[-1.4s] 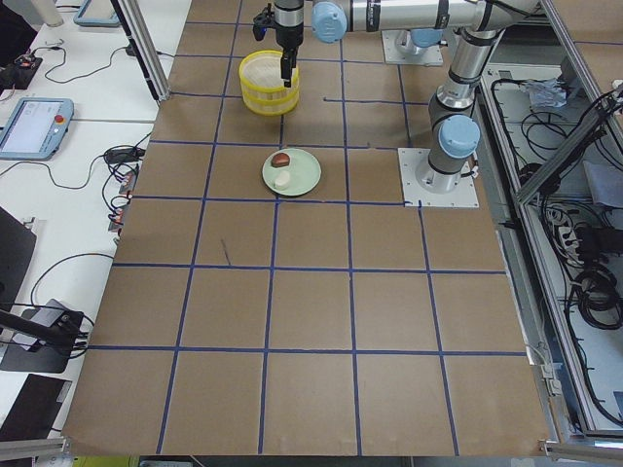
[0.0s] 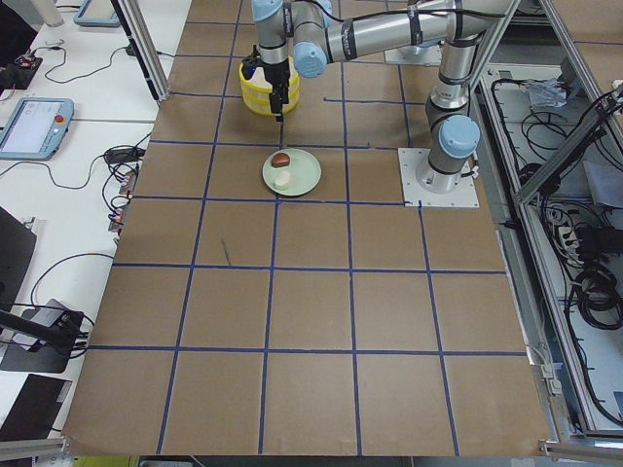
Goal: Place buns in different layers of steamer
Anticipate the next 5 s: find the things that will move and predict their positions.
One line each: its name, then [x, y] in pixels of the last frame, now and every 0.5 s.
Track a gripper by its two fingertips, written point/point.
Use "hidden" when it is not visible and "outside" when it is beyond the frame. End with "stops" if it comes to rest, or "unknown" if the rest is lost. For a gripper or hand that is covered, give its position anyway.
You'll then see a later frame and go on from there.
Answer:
white bun: [282, 180] [282, 180] [282, 180] [282, 180] [282, 180] [279, 173] [272, 157] [265, 141] [265, 123] [267, 104] [265, 98]
yellow steamer layer: [269, 75] [269, 75] [269, 75] [269, 75] [269, 75] [269, 75] [269, 75] [269, 75] [269, 75] [269, 75] [271, 52]
left gripper: [279, 121]/[277, 111] [277, 144]/[275, 135] [275, 168]/[272, 159] [279, 180]/[275, 170] [282, 184]/[279, 174] [280, 177]/[278, 168] [274, 159]/[272, 151] [267, 141]/[266, 135] [267, 122]/[266, 116] [269, 104]/[268, 98] [267, 97]/[267, 91]

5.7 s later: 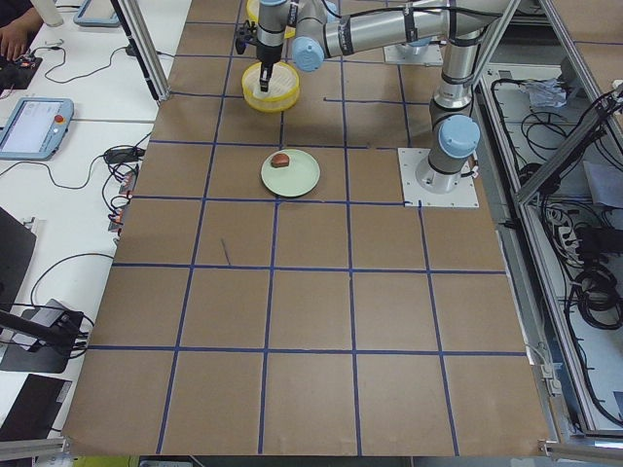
yellow steamer layer: [274, 15] [285, 4] [286, 2] [285, 4] [276, 20] [266, 36] [261, 50] [263, 59] [265, 67] [266, 69] [268, 71]
left gripper: [264, 91]/[264, 85] [260, 87]/[261, 81] [263, 83]/[264, 77] [266, 84]/[268, 77] [268, 111]/[269, 103] [270, 137]/[271, 129] [272, 158]/[272, 149] [275, 162]/[275, 153] [278, 165]/[278, 157] [274, 160]/[274, 152] [270, 154]/[270, 147]
right gripper: outside outside outside outside outside outside [271, 35]/[270, 28] [273, 43]/[272, 36] [275, 52]/[274, 45] [278, 53]/[277, 45] [280, 54]/[279, 46]

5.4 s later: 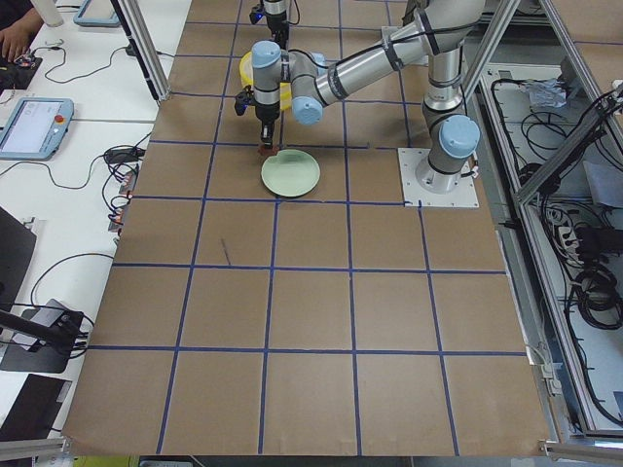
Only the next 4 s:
brown bun: [268, 150] [270, 117] [269, 96] [264, 85] [263, 75] [270, 68] [277, 60] hidden hidden
left gripper: [267, 149]/[267, 143] [270, 116]/[269, 110] [269, 95]/[269, 89] [266, 84]/[265, 79] [263, 75]/[263, 69] [264, 69]/[265, 62] [265, 62]/[267, 55] [270, 78]/[271, 70] [277, 102]/[275, 94]
right gripper: [282, 54]/[281, 47] [282, 39]/[281, 31] outside outside outside outside outside outside outside

